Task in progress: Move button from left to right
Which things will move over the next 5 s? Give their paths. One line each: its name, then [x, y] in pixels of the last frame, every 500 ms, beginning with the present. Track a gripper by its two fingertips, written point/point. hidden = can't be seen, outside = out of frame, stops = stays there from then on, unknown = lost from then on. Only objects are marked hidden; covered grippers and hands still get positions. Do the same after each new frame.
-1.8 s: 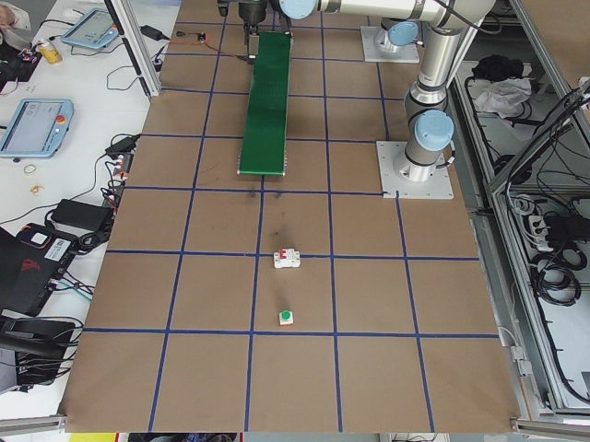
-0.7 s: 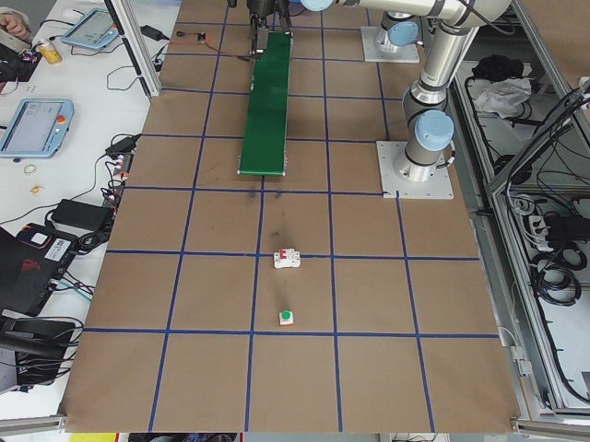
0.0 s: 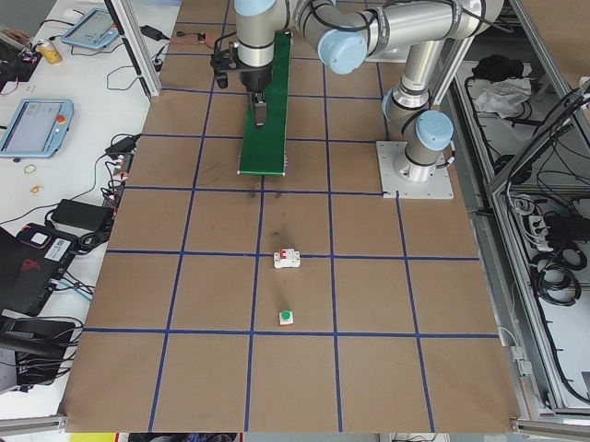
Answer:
green push button with white base: [286, 318] [286, 318] [286, 318] [286, 318] [286, 318] [286, 318] [286, 318] [286, 318] [275, 274] [260, 214] [245, 155]
left gripper: [260, 126]/[260, 115] [268, 199]/[268, 186] [276, 272]/[275, 257] [279, 300]/[278, 285] [282, 319]/[281, 302] [284, 337]/[283, 320] [284, 335]/[283, 321] [283, 332]/[283, 320] [274, 284]/[272, 274] [262, 218]/[258, 210] [251, 155]/[243, 149]

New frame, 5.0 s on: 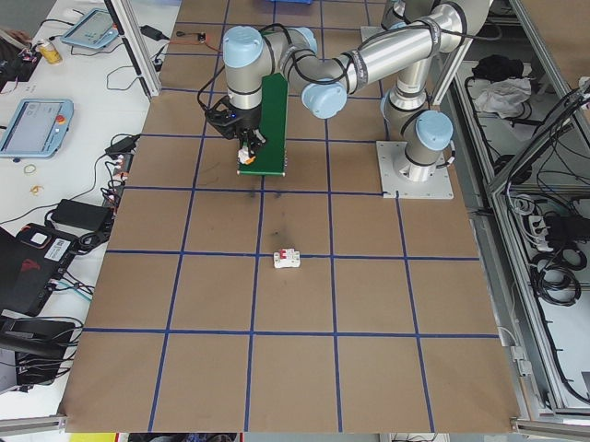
green push button with white base: [245, 156] [249, 151] [252, 145] [255, 141] hidden hidden hidden [265, 103] [266, 91] [267, 79] [268, 68]
left gripper: [251, 156]/[243, 149] [254, 150]/[246, 146] [257, 145]/[248, 143] [260, 140]/[251, 140] [265, 139]/[250, 138] [269, 138]/[250, 136] [267, 135]/[254, 129] [266, 117]/[257, 108] [265, 80]/[260, 72] [263, 43]/[262, 36] [263, 26]/[264, 19]

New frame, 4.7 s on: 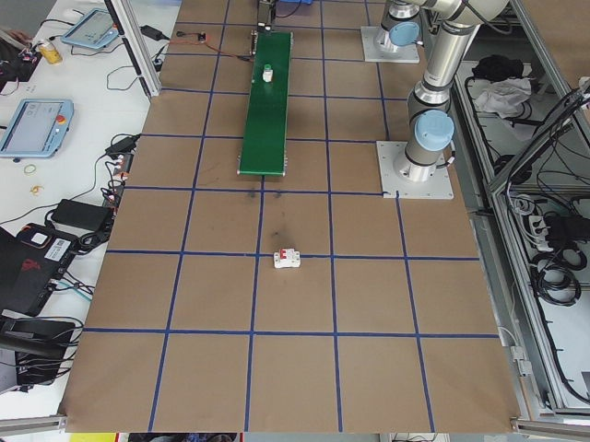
green push button with white base: [267, 74] [268, 63] [269, 53] [269, 40] [270, 7] hidden hidden hidden hidden hidden hidden
right gripper: [269, 30]/[269, 22] [268, 35]/[269, 28] [267, 41]/[268, 33] [267, 42]/[267, 36] [268, 10]/[268, 5] outside outside outside outside outside outside

